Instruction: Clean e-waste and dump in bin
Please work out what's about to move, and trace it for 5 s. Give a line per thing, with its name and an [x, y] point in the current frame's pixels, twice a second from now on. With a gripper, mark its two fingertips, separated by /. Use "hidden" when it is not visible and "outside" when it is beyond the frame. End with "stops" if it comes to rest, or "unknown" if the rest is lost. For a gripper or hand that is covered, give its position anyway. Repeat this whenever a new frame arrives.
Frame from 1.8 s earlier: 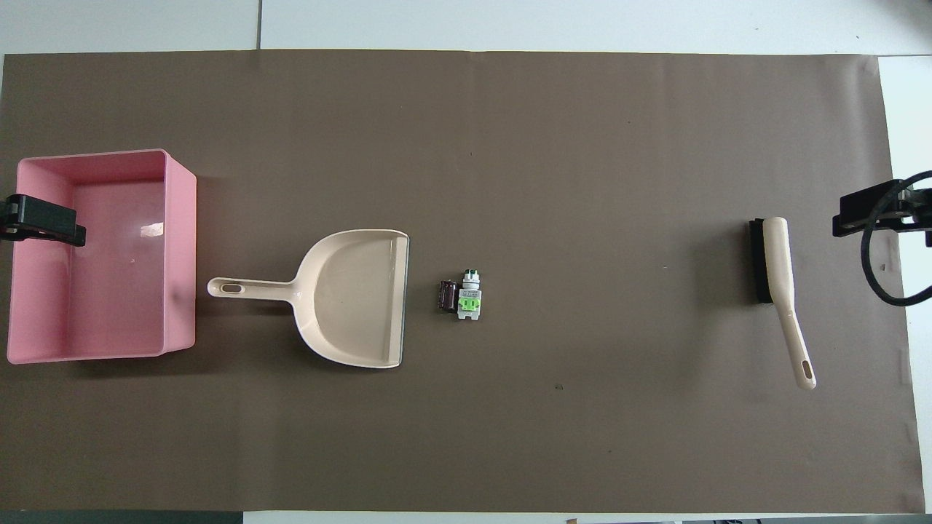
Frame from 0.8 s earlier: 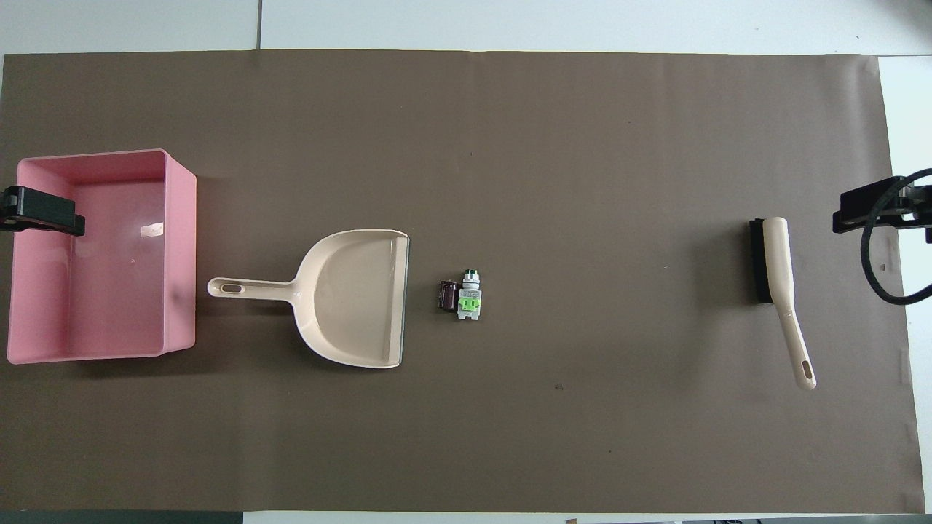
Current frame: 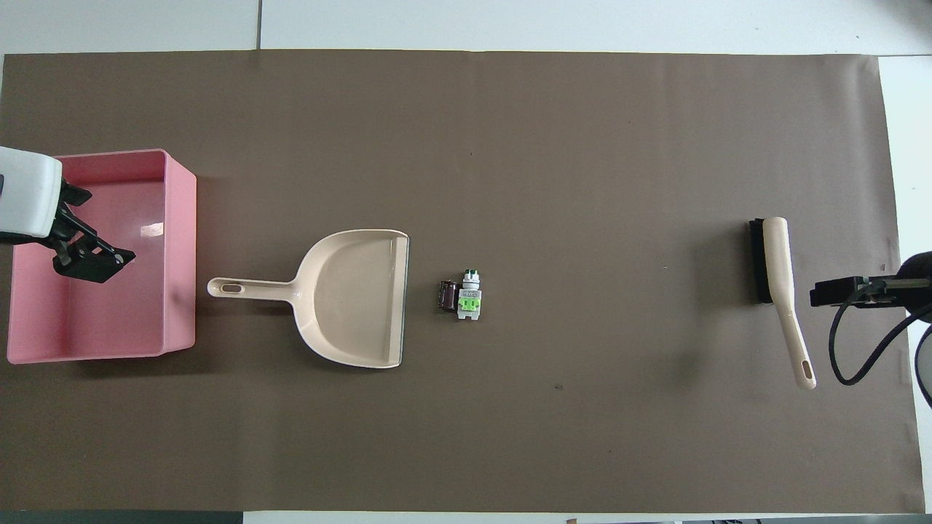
beige dustpan: [332, 297] [332, 297] [332, 297] [332, 297] [332, 297] [332, 289] [334, 287] [342, 295] [355, 294] stops
beige hand brush with black bristles: [779, 291] [779, 291] [779, 291] [779, 291] [779, 291] [781, 290] [772, 282] [715, 273] [596, 299] [537, 323] [498, 326]
robot's left gripper: [119, 257]/[81, 200] [166, 279]/[163, 216] [232, 301]/[231, 245] [262, 313]/[258, 260] [271, 316]/[268, 267] [274, 299]/[272, 280] [264, 294]/[262, 275] [278, 300]/[278, 281] [296, 297]/[297, 278] stops
robot's right gripper: [885, 298]/[817, 297] [832, 330]/[776, 331] [822, 337]/[768, 337] [818, 337]/[768, 337] [812, 336]/[773, 335] [810, 335]/[774, 335] [794, 326]/[779, 326] [736, 311]/[720, 310] [602, 346]/[586, 347] [550, 372]/[534, 374] [518, 371]/[503, 373]

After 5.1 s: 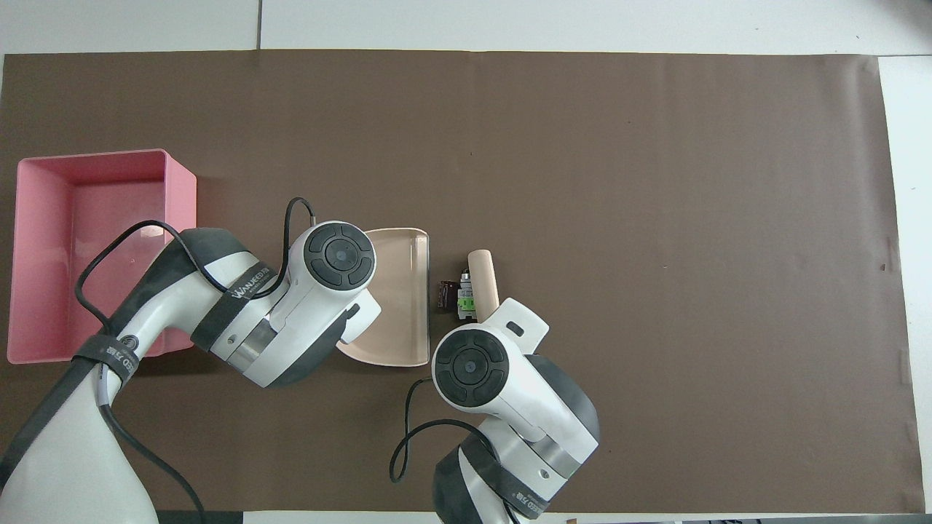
beige dustpan: [355, 295] [355, 297] [355, 293] [351, 290] [328, 282] [224, 253] [92, 235] [13, 236] [0, 237] [2, 238] [3, 247]
beige hand brush with black bristles: [488, 325] [425, 327] [406, 326] [448, 323] [545, 298] [713, 256] [780, 252] [783, 265] [786, 272] stops
black cylindrical capacitor: [449, 295] hidden hidden hidden [317, 279] [216, 254] [77, 241] hidden hidden [146, 266] [148, 270]
grey push-button switch with green and orange sides: [467, 295] [400, 298] [381, 293] [375, 291] [353, 284] [252, 255] [111, 236] [17, 238] [2, 238] [89, 247] [164, 250]
robot's left gripper: [296, 301]/[296, 282] [296, 304]/[296, 285] [296, 299]/[297, 281] [296, 295]/[296, 277] [259, 287]/[261, 268] [156, 261]/[156, 240] outside outside outside outside outside
robot's right gripper: [505, 366]/[490, 368] [442, 371]/[427, 373] [416, 372]/[400, 373] [425, 379]/[408, 380] [557, 355]/[537, 355] [745, 296]/[726, 296] [802, 295]/[785, 295] [802, 308]/[787, 309] stops

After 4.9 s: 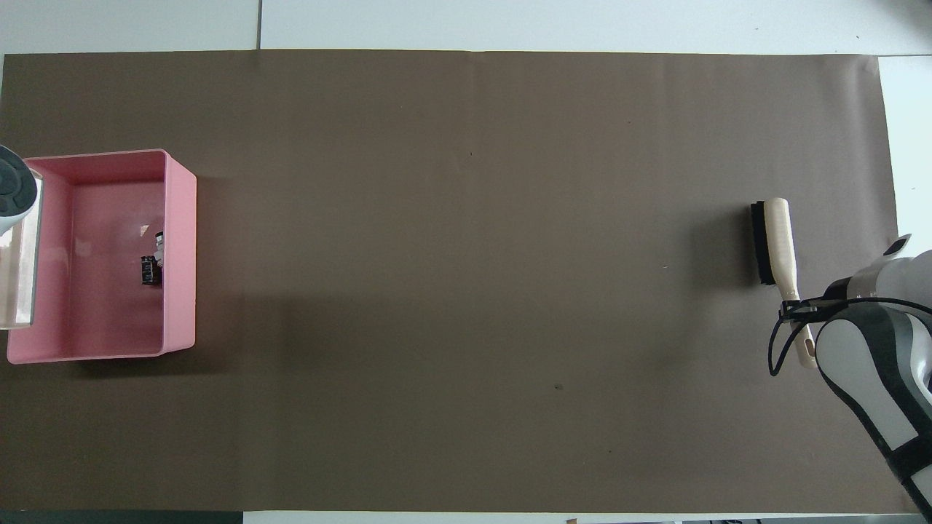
beige dustpan: [3, 247] hidden hidden hidden [31, 249] [101, 258] [216, 275] [303, 290] [348, 301] stops
black cylindrical capacitor: [151, 269] [128, 273] [120, 274] [134, 272] [144, 271] hidden hidden hidden [136, 271] [132, 272] [143, 271]
robot's left gripper: outside outside outside outside outside outside [141, 275]/[145, 253] [245, 290]/[247, 270] [295, 308]/[296, 289] [290, 306]/[291, 287] [276, 313]/[274, 263]
robot's right gripper: [800, 313]/[785, 314] [805, 313]/[780, 313] [823, 292]/[767, 295] [813, 245]/[747, 241] [925, 245]/[838, 235] outside/[858, 225] outside/[866, 234] outside/[856, 246] stops

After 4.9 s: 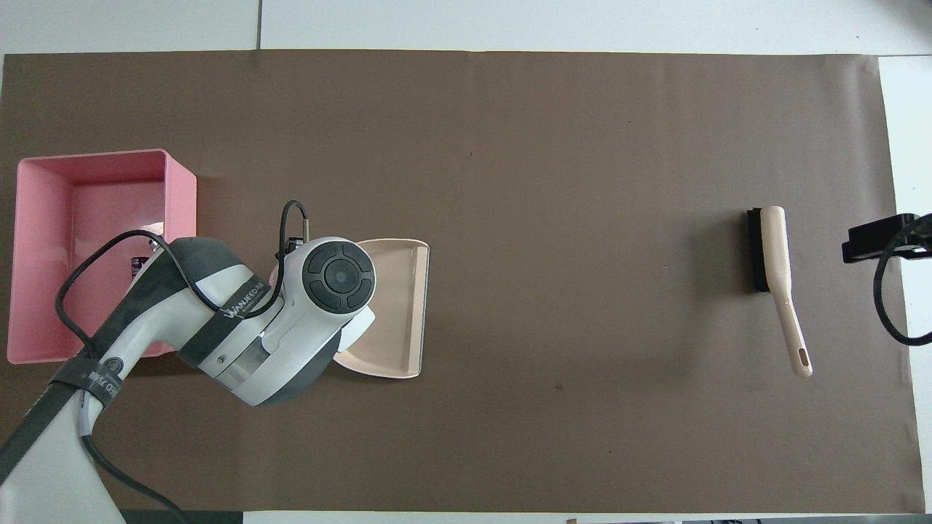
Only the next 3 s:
robot's left gripper: [283, 311]/[284, 266] [231, 316]/[203, 265] [169, 286]/[111, 263] [84, 244]/[9, 238] [67, 228]/outside [65, 238]/outside [56, 240]/outside
robot's right gripper: outside/[852, 251] outside/[848, 249] [925, 255]/[839, 248] [918, 241]/[828, 236] [909, 237]/[822, 227] stops

